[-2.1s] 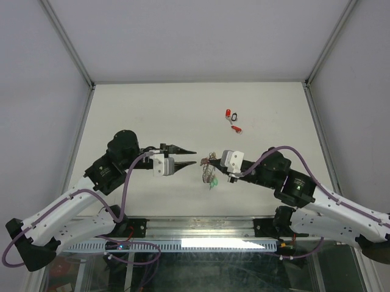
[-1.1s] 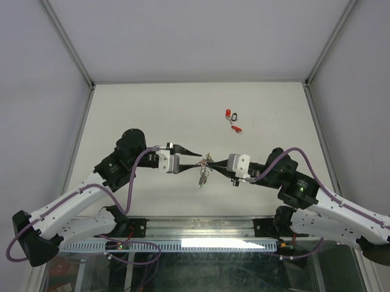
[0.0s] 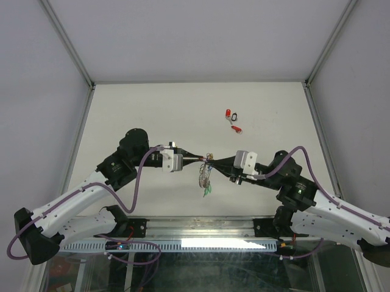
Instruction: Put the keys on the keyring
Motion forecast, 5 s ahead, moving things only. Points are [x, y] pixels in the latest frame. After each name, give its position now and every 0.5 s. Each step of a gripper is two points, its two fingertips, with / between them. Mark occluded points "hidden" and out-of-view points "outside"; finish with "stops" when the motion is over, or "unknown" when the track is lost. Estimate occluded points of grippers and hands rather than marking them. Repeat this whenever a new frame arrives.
metal keyring with small rings and tagged keys: [205, 173] [203, 172] [203, 171] [203, 170] [204, 171] [203, 170] [200, 163] [192, 164] [194, 162] hidden [192, 165]
robot's left gripper: [203, 158]/[203, 159] [203, 157]/[203, 158] [198, 152]/[198, 159] [202, 155]/[202, 161] [204, 158]/[204, 162] [204, 161]/[204, 162] [198, 153]/[198, 154] [189, 151]/[189, 152] stops
robot's right gripper: [205, 162]/[205, 162] [204, 159]/[204, 159] [204, 158]/[204, 158] [205, 160]/[205, 160] [205, 160]/[205, 160] [205, 164]/[206, 162] [208, 159]/[210, 153] [208, 152]/[211, 147] [196, 156]/[198, 152] [193, 157]/[195, 153] [192, 157]/[194, 153]

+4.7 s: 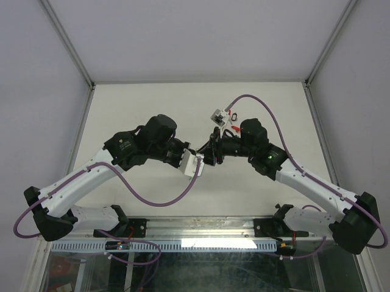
metal keyring with small rings and tagged keys: hidden [192, 165] [191, 166] [190, 167] [192, 171] [196, 172] [199, 174] [201, 178] stops
robot's left gripper: [191, 153]/[190, 154] [191, 154]/[191, 155] [191, 154]/[191, 155] [192, 154]/[192, 155] [193, 143]/[192, 149] [194, 154]/[193, 161] [196, 160]/[195, 167] [199, 163]/[198, 168] stops
robot's right gripper: [192, 158]/[195, 154] [192, 156]/[193, 154] [191, 157]/[192, 155] [191, 156]/[191, 156] [193, 160]/[193, 160] [199, 160]/[199, 160] [203, 165]/[203, 165] stops

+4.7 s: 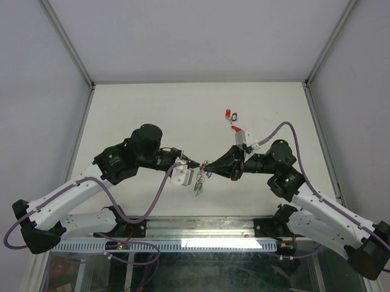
robot's left gripper: [200, 165]/[200, 166] [200, 165]/[200, 166] [200, 160]/[198, 168] [202, 163]/[200, 167] [202, 165]/[201, 166] [202, 165]/[202, 166] [203, 164]/[202, 165] [204, 165]/[204, 166] [203, 159]/[202, 165] [207, 160]/[206, 165] [208, 164]/[207, 167]

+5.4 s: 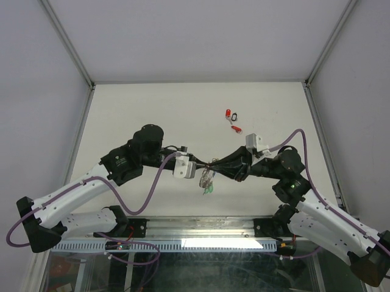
metal keyring with small rings and tagged keys: [207, 176] [202, 165] [198, 168] [197, 170] [198, 172] [200, 174] [201, 176] [201, 174] stops
robot's left gripper: [208, 165]/[208, 166] [202, 158]/[201, 159] [196, 158]/[196, 159] [196, 159]/[196, 160] [197, 160]/[197, 160] [197, 160]/[197, 161] [197, 154]/[195, 162] [199, 159]/[198, 166] [201, 159]/[201, 163] stops
robot's right gripper: [209, 166]/[209, 164] [209, 159]/[211, 152] [202, 160]/[204, 154] [199, 161]/[201, 155] [197, 161]/[199, 158] [197, 161]/[197, 161] [201, 161]/[201, 161] [202, 161]/[202, 161] [203, 160]/[203, 160] [205, 162]/[205, 162] [205, 159]/[205, 159]

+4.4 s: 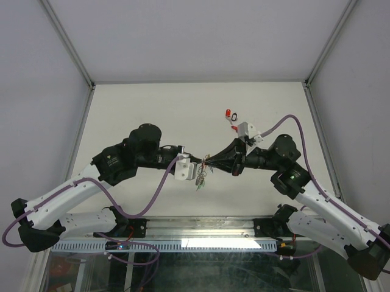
robot's right gripper: [205, 161]/[205, 161] [205, 159]/[205, 159] [207, 157]/[207, 157] [207, 159]/[207, 159] [208, 160]/[208, 160] [209, 162]/[209, 159] [211, 148]/[217, 137] [207, 158]/[213, 149] [200, 161]/[205, 155] [206, 164]/[210, 160] [206, 168]/[207, 163]

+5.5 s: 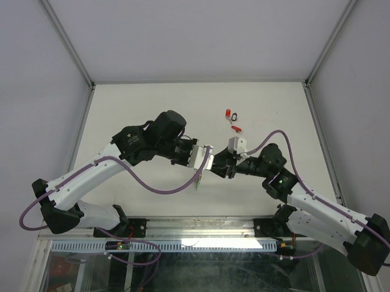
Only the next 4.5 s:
metal keyring with small rings and tagged keys: [200, 170] [200, 170] [200, 170] [200, 168] [203, 166] [205, 164] [207, 162] [208, 162] [210, 165] [210, 167]
robot's left gripper: [199, 158]/[199, 159] [200, 159]/[199, 160] [201, 159]/[200, 160] [201, 158]/[200, 159] [199, 151]/[199, 152] [199, 152]/[199, 153] [199, 153]/[200, 159] [204, 148]/[205, 154] [208, 152]/[209, 158] [210, 154]/[210, 159]
robot's right gripper: [202, 165]/[203, 160] [201, 163]/[202, 157] [199, 162]/[200, 157] [199, 160]/[199, 160] [202, 160]/[202, 160] [204, 159]/[204, 159] [208, 150]/[208, 150] [210, 149]/[210, 149] [211, 154]/[211, 154] [210, 157]/[210, 157]

